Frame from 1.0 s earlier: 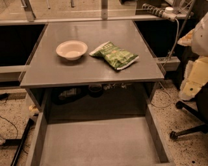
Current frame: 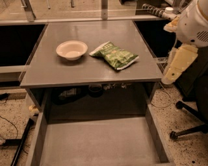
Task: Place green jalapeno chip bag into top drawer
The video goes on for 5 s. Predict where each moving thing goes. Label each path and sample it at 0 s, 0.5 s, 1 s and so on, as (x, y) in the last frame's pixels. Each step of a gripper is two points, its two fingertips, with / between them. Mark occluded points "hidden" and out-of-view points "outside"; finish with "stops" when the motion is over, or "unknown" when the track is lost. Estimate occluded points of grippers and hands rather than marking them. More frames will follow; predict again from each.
green jalapeno chip bag: (114, 55) (114, 55) (114, 55) (114, 55) (114, 55) (114, 55) (114, 55) (114, 54) (113, 50) stops
robot gripper with yellow fingers: (165, 82)/(164, 28) (158, 76)/(157, 23) (148, 72)/(148, 24) (136, 70)/(139, 27) (127, 68)/(131, 30) (121, 69)/(127, 34) (118, 70)/(124, 39) (117, 66)/(121, 44) (117, 60)/(119, 50) (117, 57)/(119, 51) (117, 56)/(119, 51)

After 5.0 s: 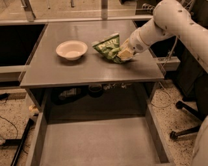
green jalapeno chip bag: (113, 49) (116, 50) (119, 50) (123, 55) (129, 68) (133, 92) (133, 114) (130, 127) (127, 125) (122, 118) (119, 114)
robot gripper with yellow fingers: (117, 56)/(119, 51) (121, 57)/(122, 51) (124, 57)/(126, 51) (129, 62)/(130, 55) (136, 76)/(137, 68) (141, 101)/(142, 93) (140, 123)/(141, 115) (137, 135)/(138, 128) (134, 133)/(135, 125) (129, 125)/(130, 119) (126, 122)/(127, 116)

